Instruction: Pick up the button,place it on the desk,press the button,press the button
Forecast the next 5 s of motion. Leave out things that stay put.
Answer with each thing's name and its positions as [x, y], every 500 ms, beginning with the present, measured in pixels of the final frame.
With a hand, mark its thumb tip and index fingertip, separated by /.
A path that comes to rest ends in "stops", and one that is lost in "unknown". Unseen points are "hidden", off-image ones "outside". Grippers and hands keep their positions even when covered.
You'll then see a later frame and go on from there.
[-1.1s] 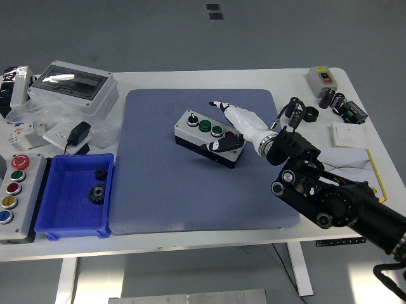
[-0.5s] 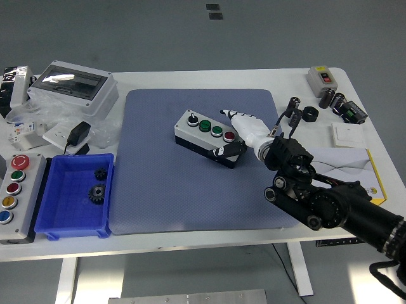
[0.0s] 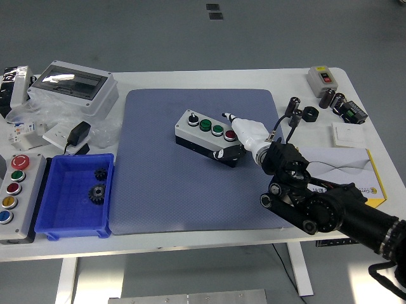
grey four-button control box: [210, 138] [211, 137] [200, 137] [196, 157] [199, 164] stops
white and black robot hand: [211, 155]/[222, 115] [212, 153]/[222, 119] [204, 156]/[210, 117] [206, 175]/[202, 135] [209, 181]/[204, 142] [209, 184]/[207, 146] [216, 180]/[202, 140] [218, 170]/[204, 139] [218, 165]/[204, 133] [215, 154]/[203, 126] [211, 154]/[205, 131]

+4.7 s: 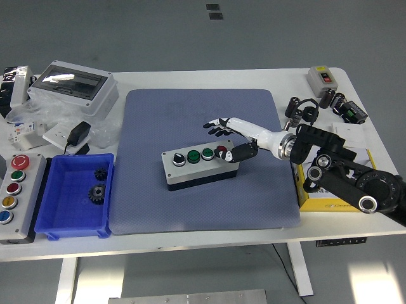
grey four-button control box: [200, 165] [200, 167] [198, 171] stops
white and black robot hand: [214, 152]/[204, 126] [209, 155]/[206, 134] [204, 157]/[204, 142] [229, 142]/[233, 123] [232, 159]/[230, 145] [232, 167]/[221, 158] [226, 162]/[211, 154] [233, 126]/[218, 115] [306, 93]/[294, 67] [367, 68]/[356, 50] [374, 59]/[350, 56]

